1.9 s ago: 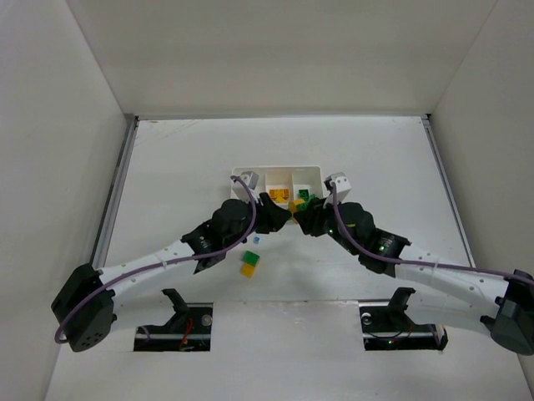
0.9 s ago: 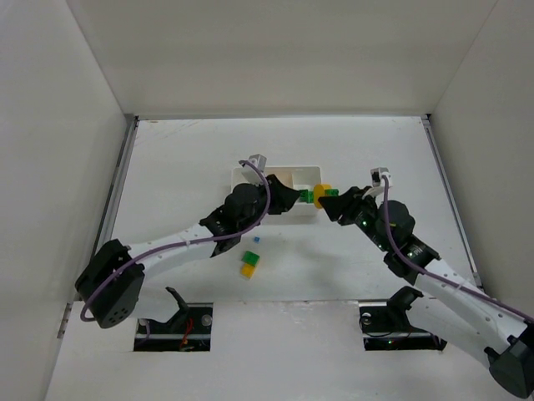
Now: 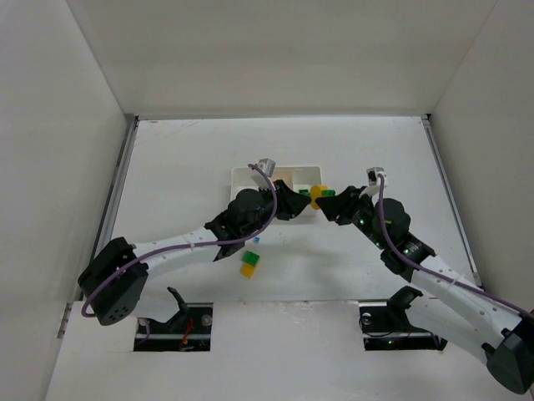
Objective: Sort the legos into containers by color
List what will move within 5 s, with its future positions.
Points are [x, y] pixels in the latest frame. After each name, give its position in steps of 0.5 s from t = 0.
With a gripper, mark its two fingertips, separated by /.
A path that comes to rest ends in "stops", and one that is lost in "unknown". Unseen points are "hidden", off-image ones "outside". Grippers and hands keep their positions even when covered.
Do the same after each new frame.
yellow rounded lego: [317, 196] [322, 193] [322, 196] [314, 196] [296, 193] [284, 189] [278, 189] [275, 189] [275, 191] [271, 193] [270, 193]
green lego brick: [329, 195] [334, 192] [333, 194] [326, 194] [308, 190] [296, 186] [289, 187] [286, 187] [289, 187] [300, 184] [307, 181]
robot's left gripper: [306, 197]/[310, 197] [298, 192]/[301, 192] [305, 180]/[309, 179] [293, 184]/[305, 181] [279, 185]/[287, 180] [271, 185]/[277, 180] [275, 185]/[279, 182] [272, 184]/[274, 181] [271, 187]/[274, 184] [271, 189]/[274, 186] [263, 188]/[266, 185]
robot's right gripper: [316, 199]/[324, 198] [322, 195]/[328, 195] [323, 198]/[329, 198] [319, 198]/[326, 199] [297, 195]/[301, 196] [285, 190]/[287, 192] [279, 191]/[280, 193] [280, 188]/[281, 193] [284, 187]/[285, 192] [287, 189]/[288, 192] [306, 182]/[308, 185]

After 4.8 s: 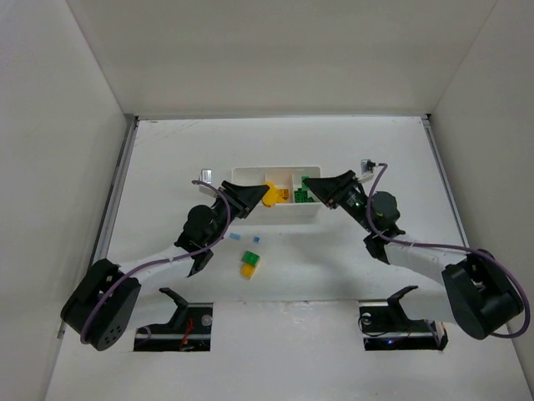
yellow rounded lego: [270, 194] [272, 192] [276, 186] [278, 186] hidden [275, 181] stops
green lego brick: [307, 181] [307, 181] hidden hidden [310, 199] stops
robot's left gripper: [264, 189]/[267, 186] [265, 187]/[269, 184] [270, 181]/[275, 178] [274, 174]/[282, 173] [270, 179]/[285, 178] [253, 166]/[276, 164] [204, 192]/[218, 187] [187, 220]/[201, 213] [193, 232]/[206, 225] [203, 233]/[216, 228] [208, 235]/[221, 229]
robot's right gripper: [304, 180]/[306, 183] [307, 179]/[313, 181] [306, 178]/[319, 182] [315, 180]/[326, 182] [315, 180]/[326, 183] [313, 183]/[319, 184] [283, 206]/[289, 205] [264, 248]/[281, 241] [246, 256]/[264, 247] [246, 264]/[259, 255] [251, 259]/[259, 254]

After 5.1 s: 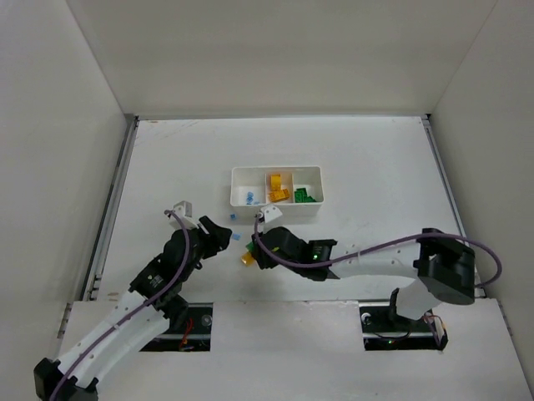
green square lego brick: [254, 248] [263, 231] [269, 222] [297, 196] [304, 190] [301, 193] hidden [300, 192] stops
yellow square lego brick: [249, 257] [257, 242] [260, 233] [262, 223] [269, 206] [278, 187] [283, 190] [283, 197] [283, 197] [283, 197] hidden
robot's left gripper: [216, 235]/[229, 230] [248, 235]/[258, 233] [253, 228]/[259, 227] [250, 223]/[255, 222] [254, 205]/[260, 204] [267, 184]/[274, 183] [264, 178]/[279, 176] [222, 206]/[234, 203] [217, 219]/[229, 215] [221, 219]/[232, 215] [223, 222]/[233, 219]
robot's right gripper: [254, 252]/[262, 248] [264, 233]/[273, 230] [269, 227]/[278, 224] [305, 190]/[313, 191] [303, 183]/[319, 184] [313, 190]/[329, 191] [295, 211]/[302, 210] [254, 241]/[265, 236] [250, 241]/[259, 237] [255, 237]/[259, 235] [252, 197]/[256, 195]

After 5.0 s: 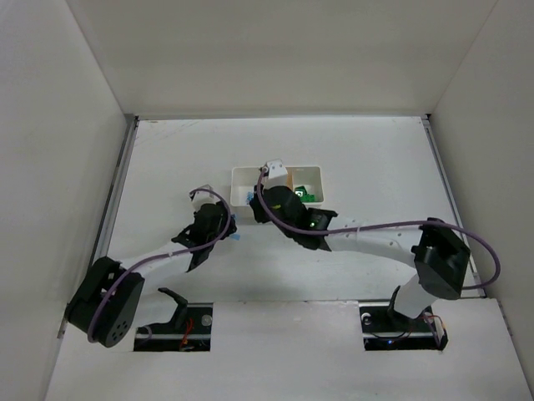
tiny blue lego: [233, 216] hidden hidden hidden hidden [249, 199] hidden [249, 199] stops
robot's left gripper: [223, 222]/[232, 219] [227, 216]/[236, 214] [229, 216]/[236, 214] [234, 216]/[238, 215] [244, 191]/[249, 190] [229, 184]/[248, 180] [185, 211]/[208, 196] [178, 220]/[198, 202] stops
robot's right gripper: [253, 201]/[256, 200] [243, 190]/[256, 186] [247, 195]/[260, 191] [253, 206]/[265, 202] [270, 218]/[278, 216] [253, 238]/[263, 234] [233, 239]/[242, 232] [231, 236]/[238, 230] [231, 241]/[235, 237] [243, 243]/[245, 241] [249, 201]/[251, 200]

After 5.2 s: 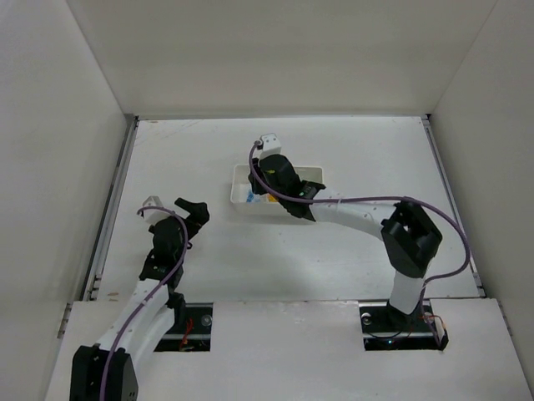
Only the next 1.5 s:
robot's right gripper: [249, 177]/[255, 176] [258, 179]/[273, 175] [321, 187]/[351, 189] [384, 187]/[410, 204]

